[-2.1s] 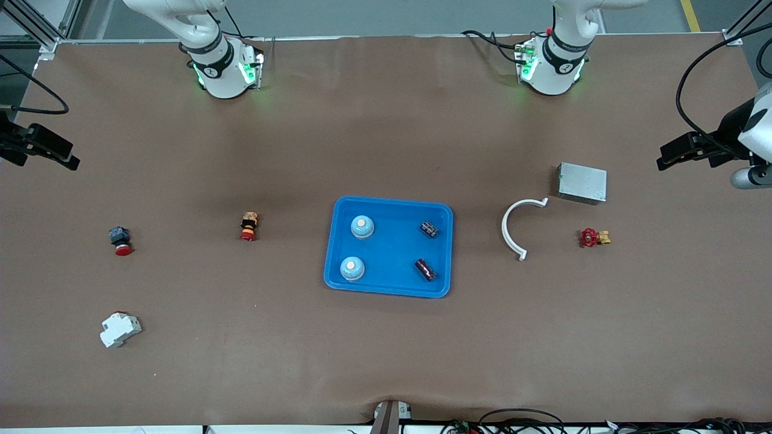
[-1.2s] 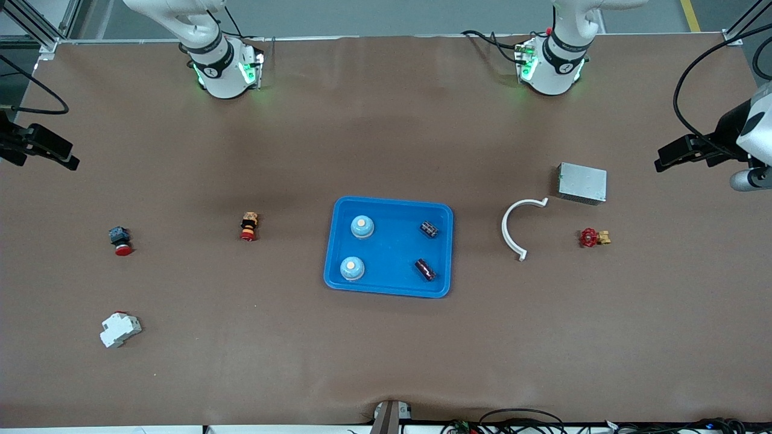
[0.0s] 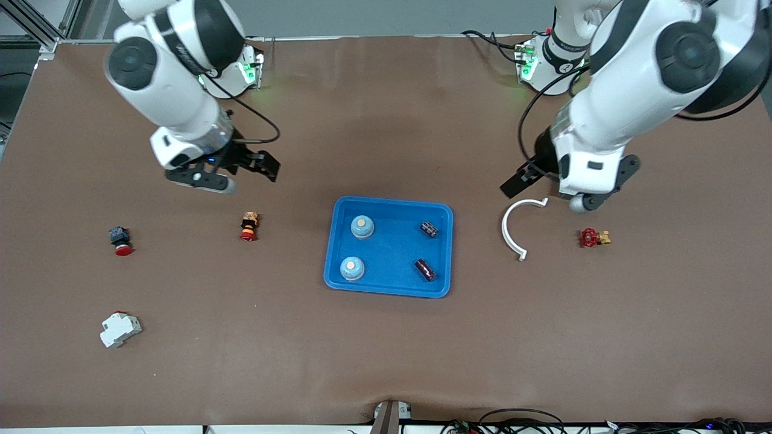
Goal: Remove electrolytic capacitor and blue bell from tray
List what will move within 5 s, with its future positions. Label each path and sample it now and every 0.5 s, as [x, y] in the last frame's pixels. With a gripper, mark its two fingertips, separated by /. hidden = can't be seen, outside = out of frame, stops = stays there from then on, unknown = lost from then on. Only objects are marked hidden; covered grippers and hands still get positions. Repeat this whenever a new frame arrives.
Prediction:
light blue bell: [362, 227] [362, 227] [362, 227] [362, 227] [362, 227] [362, 227] [362, 227] [362, 227] [362, 227] hidden [229, 209]
robot's left gripper: [506, 191]/[538, 165] [451, 223]/[474, 192] [433, 256]/[449, 226] [412, 249]/[428, 221] [418, 242]/[434, 214] [420, 241]/[437, 215] [421, 241]/[437, 215] [420, 243]/[435, 217] [417, 243]/[433, 217] [420, 238]/[426, 228] [422, 246]/[428, 236]
robot's right gripper: [235, 171]/[271, 177] [278, 173]/[312, 181] [300, 180]/[332, 189] [320, 188]/[350, 198] [337, 201]/[365, 214] [345, 219]/[373, 232] [346, 221]/[373, 233] [352, 223]/[371, 231] [355, 222]/[375, 230] [308, 214]/[332, 217] [228, 209]/[253, 207]

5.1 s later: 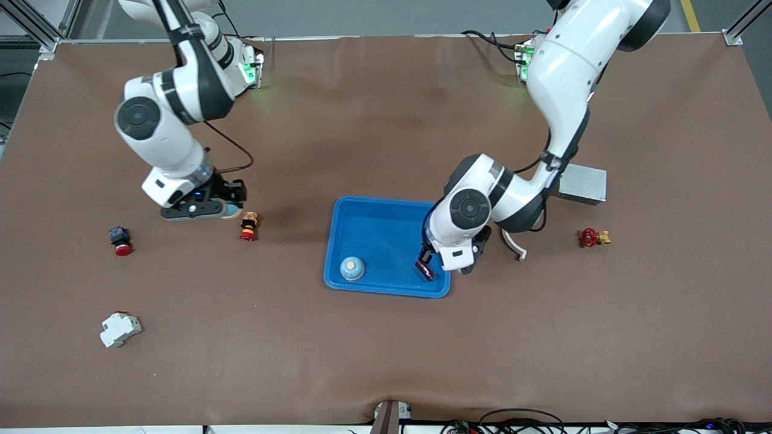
light blue bell: [229, 209] [193, 207] [192, 216] [195, 223] [195, 223] [195, 223] hidden [195, 223] stops
small black capacitor: hidden [458, 232] [523, 203] [576, 202] [564, 218] [556, 230] [553, 234] [550, 238] [548, 240] [548, 241] hidden
robot's left gripper: [425, 249]/[431, 239] [461, 225]/[470, 216] [524, 201]/[537, 195] [572, 201]/[585, 197] [566, 224]/[578, 221] [557, 233]/[569, 231] [556, 237]/[568, 236] [552, 241]/[563, 240] [550, 242]/[563, 241] [544, 245]/[573, 241] [549, 243]/[583, 235]
robot's right gripper: [215, 207]/[240, 205] [181, 208]/[203, 203] [179, 217]/[201, 212] [183, 223]/[204, 219] [183, 226]/[204, 222] [181, 233]/[211, 227] [237, 225]/[270, 224] [301, 227]/[333, 235] [328, 249]/[358, 260] [335, 262]/[365, 274] [337, 263]/[366, 274]

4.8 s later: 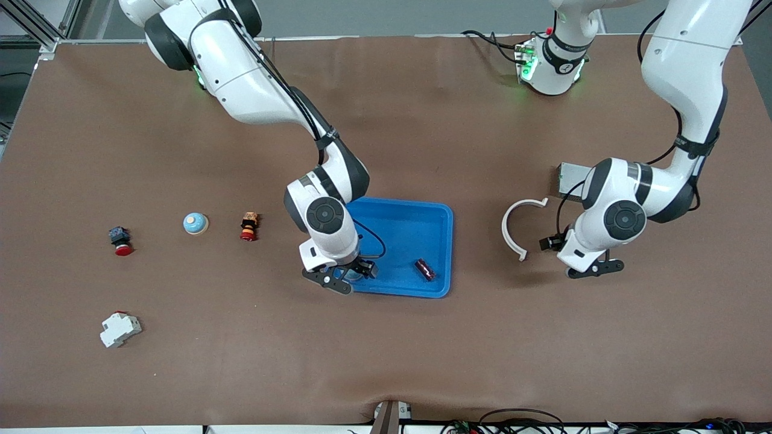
light blue bell: [352, 268] [354, 268] [355, 269] [359, 269] [350, 270] [311, 278] [272, 285] [240, 280] [208, 274] [179, 269] [180, 271]
robot's left gripper: [549, 246]/[581, 239] [540, 245]/[574, 232] [496, 250]/[525, 226] [454, 276]/[472, 245] [429, 297]/[441, 266] [419, 299]/[432, 271] [417, 296]/[431, 269] [415, 290]/[430, 264] [414, 286]/[428, 260] [416, 280]/[424, 267] [421, 275]/[426, 265]
robot's right gripper: [337, 263]/[366, 275] [341, 261]/[369, 271] [349, 263]/[369, 270] [351, 262]/[372, 270] [349, 262]/[370, 270] [319, 272]/[342, 278] [259, 279]/[283, 279] [189, 277]/[212, 272] [173, 272]/[194, 265] stops

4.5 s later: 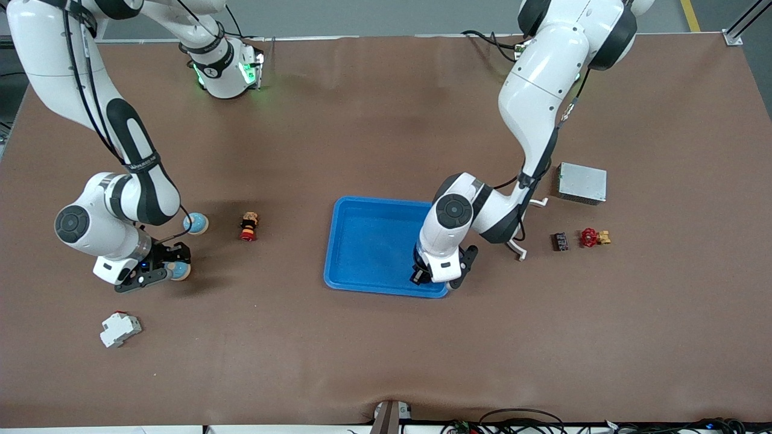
dark brown cylindrical capacitor: hidden hidden hidden [464, 255] [515, 226] [568, 198] [630, 196] [691, 193] [691, 209] [671, 231] [664, 241]
robot's left gripper: [416, 281]/[424, 266] [420, 276]/[426, 266] [432, 269]/[438, 259] [459, 255]/[467, 243] [505, 231]/[514, 220] [566, 195]/[578, 186] [647, 170]/[661, 164] [697, 184]/[711, 180] [677, 218]/[691, 216] [662, 231]/[676, 231] [657, 242]/[671, 242]
robot's right gripper: [165, 268]/[186, 260] [169, 269]/[190, 262] [168, 271]/[189, 264] [168, 273]/[190, 266] [168, 273]/[190, 266] [165, 273]/[195, 264] [157, 263]/[188, 252] [157, 247]/[191, 240] [151, 235]/[188, 229] [150, 222]/[189, 217] [103, 194]/[150, 189]

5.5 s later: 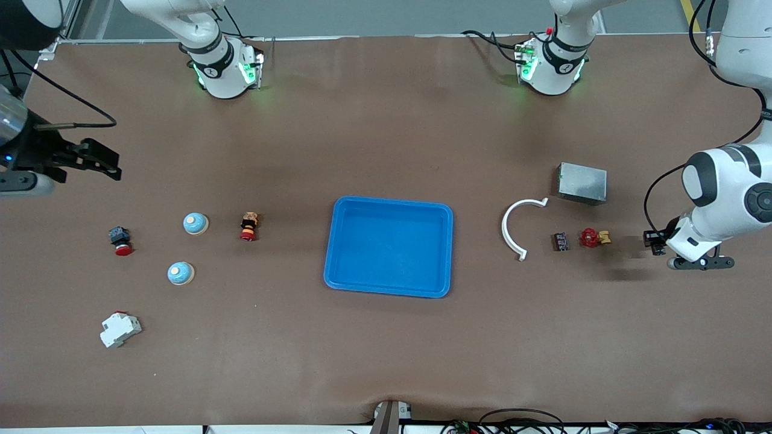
dark brown cylindrical capacitor: [654, 242] [646, 242] [637, 244] stops
robot's left gripper: [648, 244]/[661, 244] [640, 244]/[653, 242] [629, 246]/[641, 244] [627, 247]/[639, 245] [625, 247]/[640, 244] [620, 248]/[649, 242] [632, 240]/[665, 233] [658, 200]/[694, 194] [699, 134]/[738, 128] [699, 113]/[749, 109] [685, 120]/[738, 118]
robot's right gripper: [68, 178]/[118, 175] [28, 161]/[80, 162] [12, 145]/[66, 147] [1, 154]/[56, 157] [3, 154]/[57, 157] [8, 151]/[57, 154] [9, 152]/[59, 155] [9, 153]/[59, 155] [7, 155]/[58, 158] stops

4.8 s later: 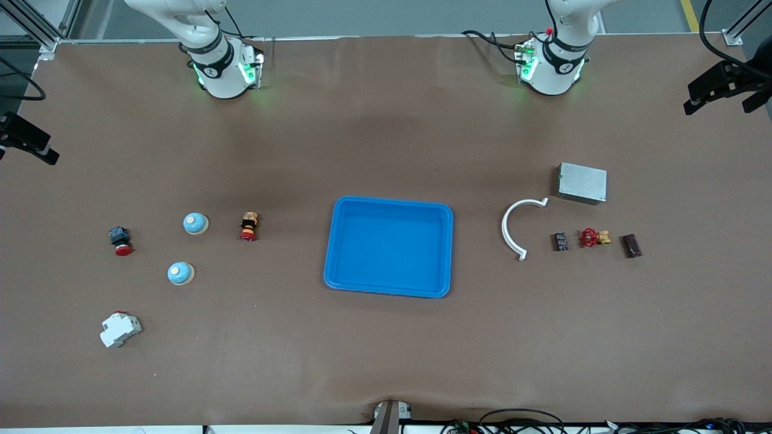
robot's left gripper: [686, 112]/[741, 110] [685, 144]/[735, 143] [681, 155]/[730, 155] [681, 172]/[730, 171] [686, 174]/[734, 172] stops
robot's right gripper: [4, 157]/[55, 160] [4, 158]/[55, 161] [4, 160]/[55, 163] [11, 163]/[61, 166] [14, 164]/[63, 167] [18, 156]/[67, 159] stops

